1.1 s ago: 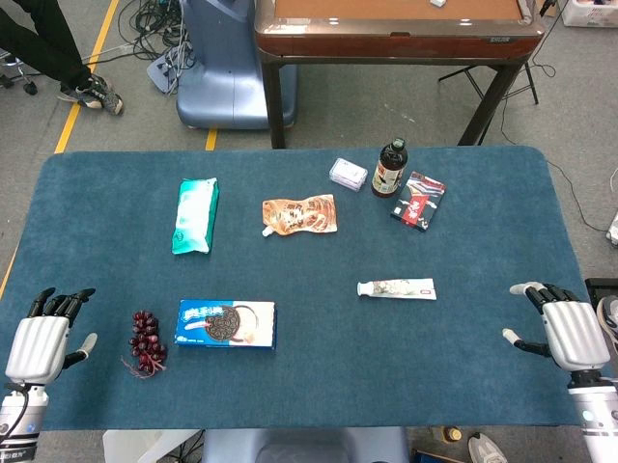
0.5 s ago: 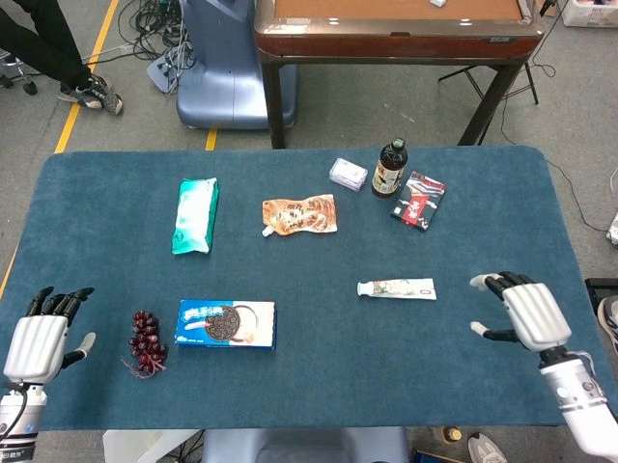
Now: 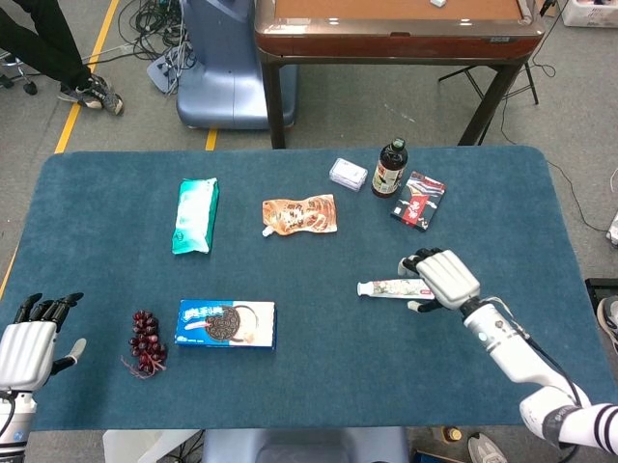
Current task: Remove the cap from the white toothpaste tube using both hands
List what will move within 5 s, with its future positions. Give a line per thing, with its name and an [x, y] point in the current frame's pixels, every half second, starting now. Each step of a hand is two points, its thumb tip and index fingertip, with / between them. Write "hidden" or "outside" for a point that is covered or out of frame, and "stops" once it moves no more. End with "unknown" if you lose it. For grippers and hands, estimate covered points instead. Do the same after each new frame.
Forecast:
white toothpaste tube: [397, 288] [397, 288] [397, 288] [398, 289] [392, 292] [379, 292] [347, 288] [316, 289] [304, 290] [301, 290] [299, 292]
left robot hand: [83, 340]/[82, 294] [80, 343]/[79, 298] [79, 345]/[78, 300] [79, 346]/[77, 301] [80, 347]/[79, 302] [99, 337]/[103, 291] [151, 327]/[171, 286] [203, 328]/[235, 290] [227, 331]/[263, 294] [231, 333]/[268, 295] [231, 334]/[268, 297]
right robot hand: [409, 305]/[401, 271] [391, 303]/[382, 274] [388, 299]/[381, 276] [389, 299]/[383, 279] [382, 298]/[377, 280] [370, 295]/[365, 278] [341, 292]/[331, 277] [313, 293]/[301, 280] [301, 295]/[288, 282] [297, 296]/[284, 283] [295, 298]/[284, 285]

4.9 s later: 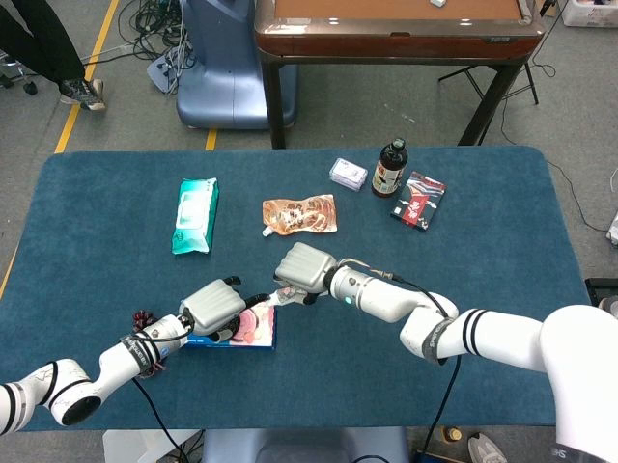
white toothpaste tube: [299, 292] [297, 292] [297, 290] [295, 287] [295, 286] [301, 285] [319, 284] [331, 286] stops
left robot hand: [231, 334]/[268, 297] [230, 336]/[267, 300] [230, 336]/[268, 300] [229, 338]/[265, 305] [230, 337]/[264, 306] [225, 334]/[258, 302] [212, 328]/[246, 293] [201, 325]/[235, 286] [195, 323]/[228, 282] [191, 315]/[221, 274] [139, 290]/[152, 241]
right robot hand: [295, 298]/[284, 285] [294, 297]/[282, 285] [294, 295]/[283, 283] [293, 292]/[281, 280] [291, 291]/[280, 279] [295, 291]/[285, 278] [312, 289]/[304, 275] [324, 291]/[316, 278] [326, 294]/[318, 282] [345, 277]/[315, 236] [430, 261]/[417, 204]

